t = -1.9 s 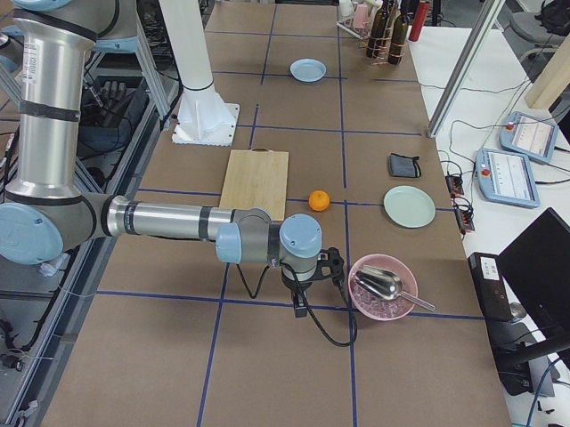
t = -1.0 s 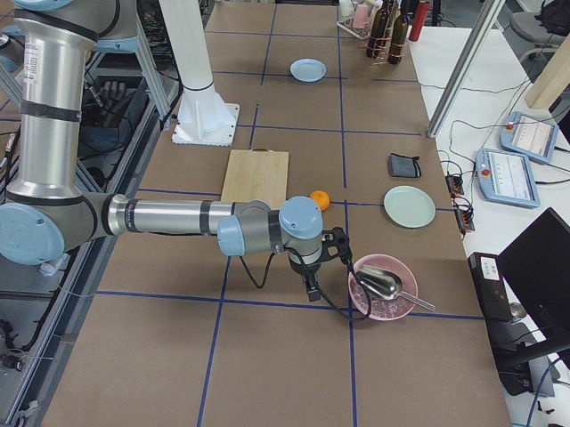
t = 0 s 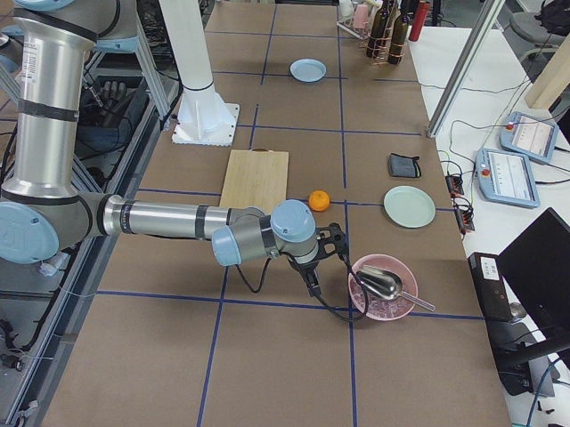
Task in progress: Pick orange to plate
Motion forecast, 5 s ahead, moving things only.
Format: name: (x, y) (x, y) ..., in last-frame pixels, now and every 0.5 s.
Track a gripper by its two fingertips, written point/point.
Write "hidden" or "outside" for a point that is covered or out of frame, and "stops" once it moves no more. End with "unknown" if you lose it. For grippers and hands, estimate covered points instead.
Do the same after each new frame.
light blue plate: (308, 70) (308, 70) (308, 70) (308, 70) (308, 70) (310, 71) (311, 71) (314, 78) (321, 99) (322, 112) (321, 123)
robot's left gripper: outside/(317, 2) (322, 13)/(316, 20) (315, 36)/(311, 41) (309, 55)/(308, 58) (309, 60)/(308, 64) (309, 64)/(309, 66) (310, 64)/(310, 64) (317, 65)/(317, 65) (325, 89)/(325, 89) (322, 109)/(322, 110) (322, 114)/(322, 114)
robot's right gripper: (305, 259)/(314, 288) (301, 262)/(309, 292) stops

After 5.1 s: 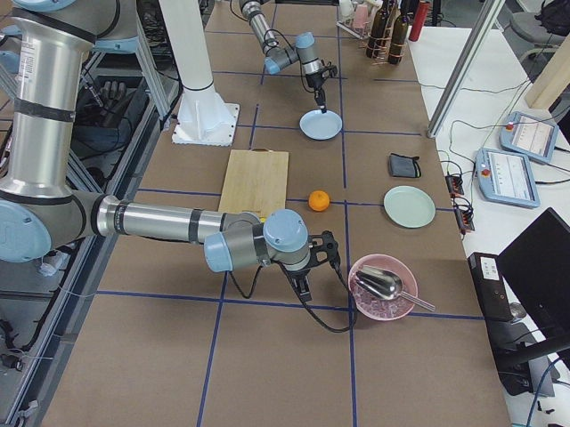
robot's left gripper: (322, 114)/(322, 115) (322, 114)/(320, 117) (325, 98)/(321, 105) (335, 52)/(328, 60) (332, 16)/(327, 22) outside outside stops
robot's right gripper: (298, 263)/(305, 293) (298, 263)/(305, 293) (300, 256)/(308, 286) (304, 251)/(312, 281) (317, 239)/(326, 269) (332, 214)/(342, 241) (333, 195)/(344, 217) (321, 185)/(331, 204) (317, 184)/(325, 201) (316, 188)/(324, 205) (314, 193)/(322, 210)

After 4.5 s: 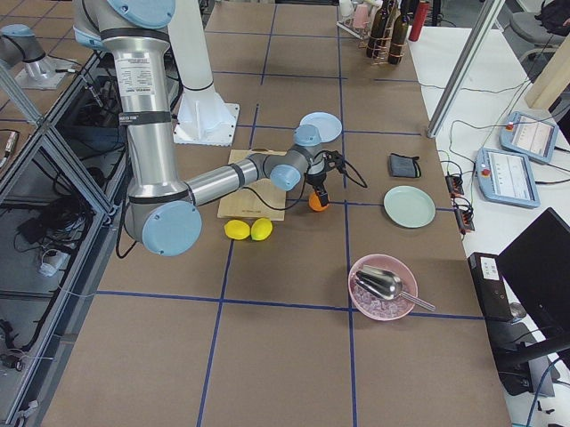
orange: (319, 200) (319, 199) (320, 195) (320, 167) (320, 139) (320, 124) (319, 121) (319, 123) (319, 125) hidden hidden
robot's right gripper: (316, 188)/(324, 206) (314, 193)/(322, 210) (316, 192)/(323, 205) (324, 167)/(330, 180) (321, 131)/(324, 143) (318, 120)/(319, 131) (319, 118)/(320, 128) (319, 119)/(320, 130) (323, 116)/(323, 128) (343, 113)/(347, 127) (362, 158)/(377, 175)

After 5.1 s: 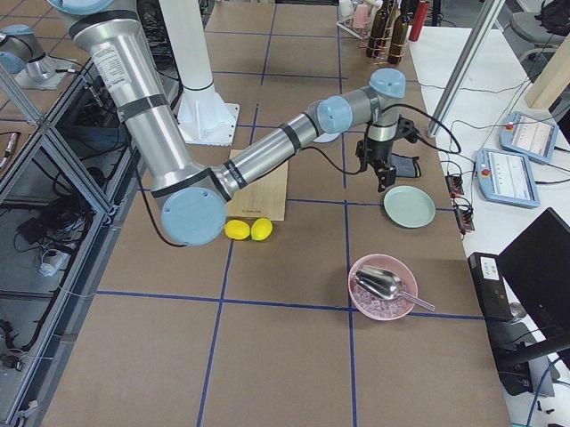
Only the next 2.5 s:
robot's right gripper: (363, 173)/(379, 191) (336, 258)/(348, 286) (320, 290)/(327, 322) (320, 284)/(325, 316) stops

